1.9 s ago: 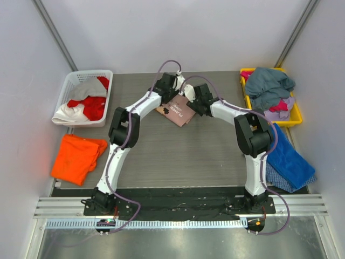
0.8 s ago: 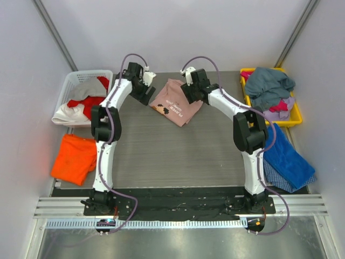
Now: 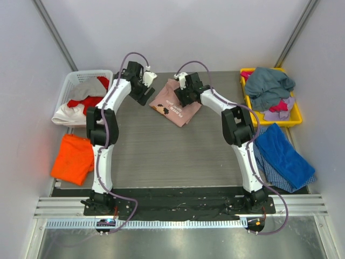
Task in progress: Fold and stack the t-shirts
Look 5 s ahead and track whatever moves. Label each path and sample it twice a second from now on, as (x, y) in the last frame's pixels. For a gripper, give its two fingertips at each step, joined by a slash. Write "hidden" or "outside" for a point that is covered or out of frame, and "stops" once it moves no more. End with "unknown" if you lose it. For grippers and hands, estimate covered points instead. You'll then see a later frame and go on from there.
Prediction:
pink printed t-shirt: (176, 103) (177, 114) (177, 125) (173, 143) (172, 148) (172, 147) (171, 143) (169, 140) (166, 137) stops
robot's left gripper: (135, 96)/(145, 104) (133, 93)/(143, 102) (135, 98)/(144, 106) (138, 118)/(145, 124) (136, 120)/(144, 126) (135, 115)/(143, 121) stops
robot's right gripper: (181, 105)/(188, 100) (185, 117)/(191, 109) (184, 130)/(188, 121) (181, 152)/(183, 141) (180, 154)/(182, 143) (181, 140)/(181, 140) (177, 133)/(177, 133) (173, 127)/(173, 127) (167, 125)/(167, 125) (164, 124)/(164, 124) (166, 131)/(169, 120)

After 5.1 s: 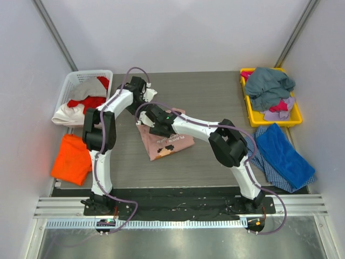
pink printed t-shirt: (165, 135) (165, 135) (165, 135) (165, 135) (165, 135) (166, 136) (168, 136) (170, 136) (170, 137) (158, 139) (140, 138)
robot's left gripper: (134, 114)/(142, 121) (129, 109)/(138, 116) (129, 114)/(138, 120) (132, 131)/(139, 132) (137, 134)/(144, 131) (145, 140)/(153, 137) (149, 142)/(157, 139) (152, 142)/(158, 142) (154, 142)/(154, 142) (137, 142)/(138, 142) (122, 135)/(122, 135)
robot's right gripper: (167, 132)/(170, 120) (168, 130)/(171, 118) (168, 123)/(175, 107) (172, 130)/(179, 114) (171, 129)/(178, 114) (171, 130)/(178, 114) (172, 132)/(179, 117) (174, 133)/(181, 117) (177, 131)/(184, 115) (187, 126)/(196, 111) (191, 129)/(199, 113)

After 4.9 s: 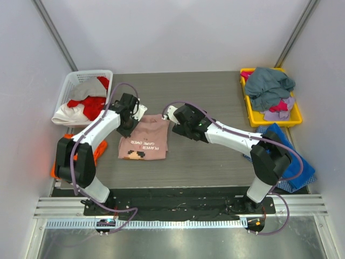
pink printed t-shirt: (144, 138) (127, 139) (107, 148) (91, 156) (78, 156) (72, 158) (69, 159) stops
robot's left gripper: (126, 136)/(126, 136) (108, 138)/(108, 139) (87, 142)/(87, 142) (67, 155)/(67, 155) (53, 153)/(54, 154) (46, 155)/(47, 156) (41, 161)/(41, 161) (41, 161)/(51, 164) (36, 145)/(50, 149) (51, 145)/(72, 149) (65, 160)/(86, 164)

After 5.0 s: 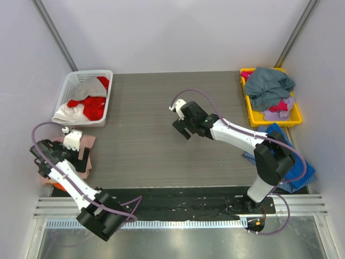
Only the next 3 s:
robot's left gripper: (65, 160)/(86, 164) (67, 168)/(87, 175) (65, 171)/(85, 177) (72, 152)/(93, 157) (89, 123)/(108, 126) (99, 109)/(118, 110) (103, 108)/(123, 110)
robot's right gripper: (186, 131)/(199, 118) (186, 134)/(198, 122) (186, 135)/(198, 122) (190, 128)/(203, 116) (206, 107)/(223, 100) (213, 103)/(231, 98) (214, 103)/(232, 99)

